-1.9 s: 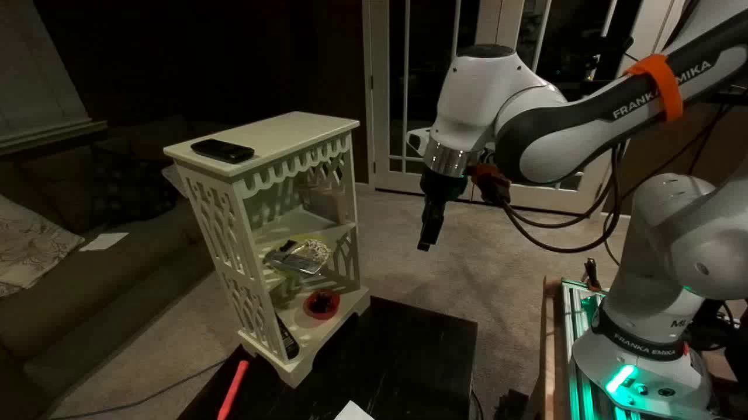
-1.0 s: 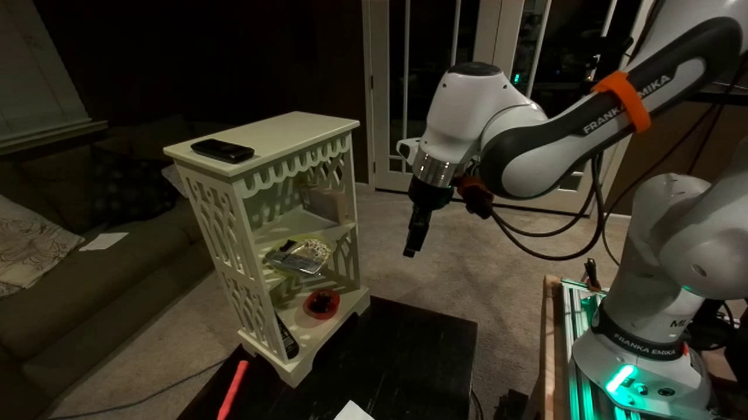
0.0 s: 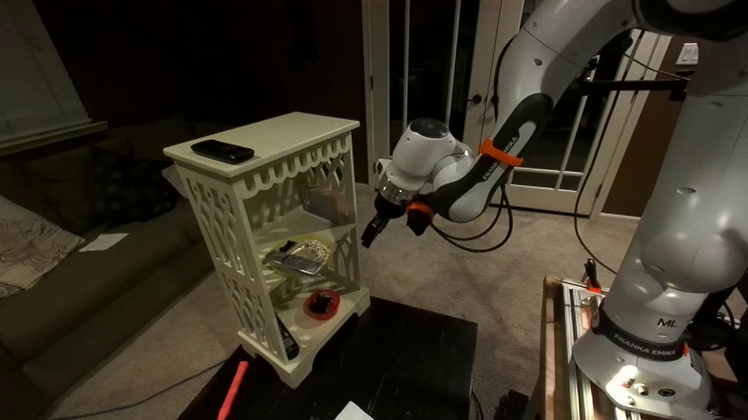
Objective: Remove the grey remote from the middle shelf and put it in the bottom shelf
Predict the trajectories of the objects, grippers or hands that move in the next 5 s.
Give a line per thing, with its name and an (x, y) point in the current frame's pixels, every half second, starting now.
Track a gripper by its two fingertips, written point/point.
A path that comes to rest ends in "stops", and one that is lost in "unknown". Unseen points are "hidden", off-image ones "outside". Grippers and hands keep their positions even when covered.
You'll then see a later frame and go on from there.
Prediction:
grey remote: (293, 264) (293, 264) (293, 264) (293, 264) (292, 264) (286, 263) (282, 262) stops
patterned pouch: (307, 251) (307, 251) (307, 251) (307, 251) (306, 250) (299, 249) (293, 248) (290, 248) stops
gripper: (381, 226)/(366, 244) (375, 244)/(359, 264) (367, 259)/(351, 279) (362, 253)/(344, 272) (352, 250)/(334, 267) (343, 248)/(324, 264) (335, 243)/(314, 258) (332, 240)/(311, 254) (330, 239)/(309, 252) (324, 238)/(305, 255) (315, 222)/(296, 243)

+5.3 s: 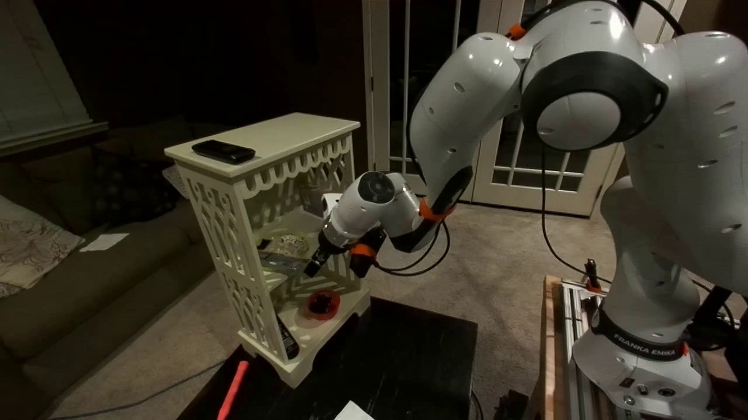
gripper: (324, 247)/(308, 271) (331, 269)/(317, 293) (324, 267)/(310, 290) (302, 261)/(286, 286) (297, 250)/(280, 274) (296, 248)/(280, 270) (291, 250)/(274, 272) (287, 252)/(273, 269) (286, 251)/(272, 269) (284, 256)/(274, 268) (281, 257)/(271, 269)

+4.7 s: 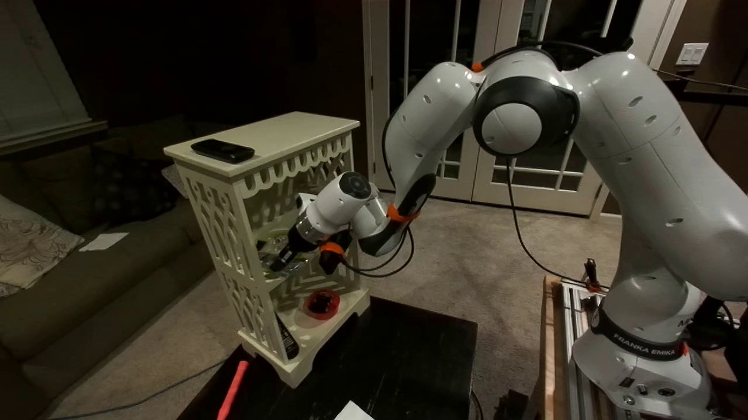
grey remote: (273, 261) (266, 257) (262, 241) (279, 232) (310, 264) (338, 294) (353, 309) (368, 323) (381, 342) (369, 353) (331, 337)
gripper: (283, 257)/(274, 269) (275, 255)/(265, 268) (272, 234)/(262, 247) (295, 216)/(286, 228) (328, 247)/(321, 260) (357, 293)/(356, 308) (361, 300)/(360, 315) (377, 311)/(378, 326) (389, 331)/(391, 343) (378, 342)/(382, 354) (343, 330)/(344, 341)

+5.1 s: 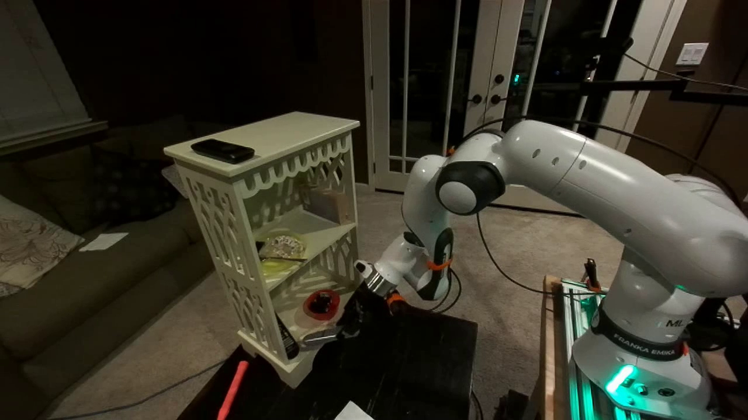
grey remote: (326, 335) (326, 332) (322, 330) (315, 322) (314, 321) (308, 312) (303, 305) (303, 308) stops
gripper: (340, 327)/(340, 339) (339, 325)/(339, 336) (334, 322)/(332, 333) (324, 312)/(320, 324) (326, 322)/(321, 335) (317, 314)/(309, 327) (314, 301)/(305, 313) (316, 305)/(307, 317) (310, 309)/(302, 322) (315, 305)/(306, 317) (316, 308)/(308, 321)

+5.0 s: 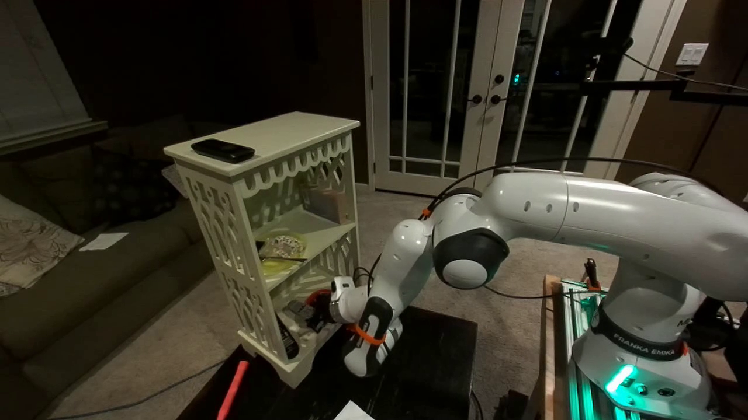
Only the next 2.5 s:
grey remote: (305, 313) (305, 319) (306, 323) (309, 325) stops
gripper: (316, 308)/(308, 321) (316, 314)/(308, 327) (319, 318)/(311, 331) (324, 320)/(316, 334) (325, 320)/(313, 343) (311, 319)/(300, 345)

